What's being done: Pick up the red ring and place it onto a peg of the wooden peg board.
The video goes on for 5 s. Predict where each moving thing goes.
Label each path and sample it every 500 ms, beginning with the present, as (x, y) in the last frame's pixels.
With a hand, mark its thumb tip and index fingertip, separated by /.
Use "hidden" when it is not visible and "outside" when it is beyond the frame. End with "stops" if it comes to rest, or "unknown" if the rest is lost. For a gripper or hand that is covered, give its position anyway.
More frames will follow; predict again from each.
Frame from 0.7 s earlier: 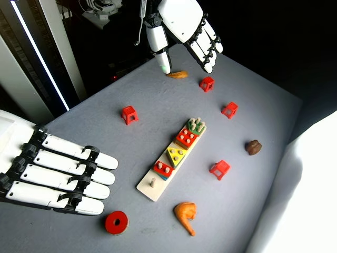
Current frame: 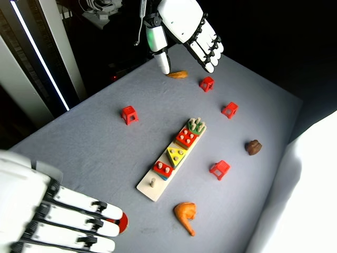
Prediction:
left white robot hand: (66, 198)/(121, 214) (80, 208)/(140, 224) (95, 219)/(158, 235) (100, 219)/(150, 227) (104, 222)/(139, 228) (107, 221)/(131, 223) (107, 217)/(129, 219) (124, 197)/(147, 198) (140, 180)/(163, 181) (143, 177)/(165, 178) (144, 178)/(166, 179)

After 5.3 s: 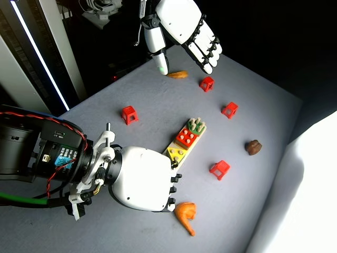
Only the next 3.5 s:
left white robot hand: (143, 179)/(165, 180) (142, 182)/(164, 183) (142, 182)/(164, 183) (139, 183)/(174, 184) (126, 182)/(177, 191) (104, 179)/(165, 193) (73, 175)/(131, 185) (47, 171)/(104, 179)

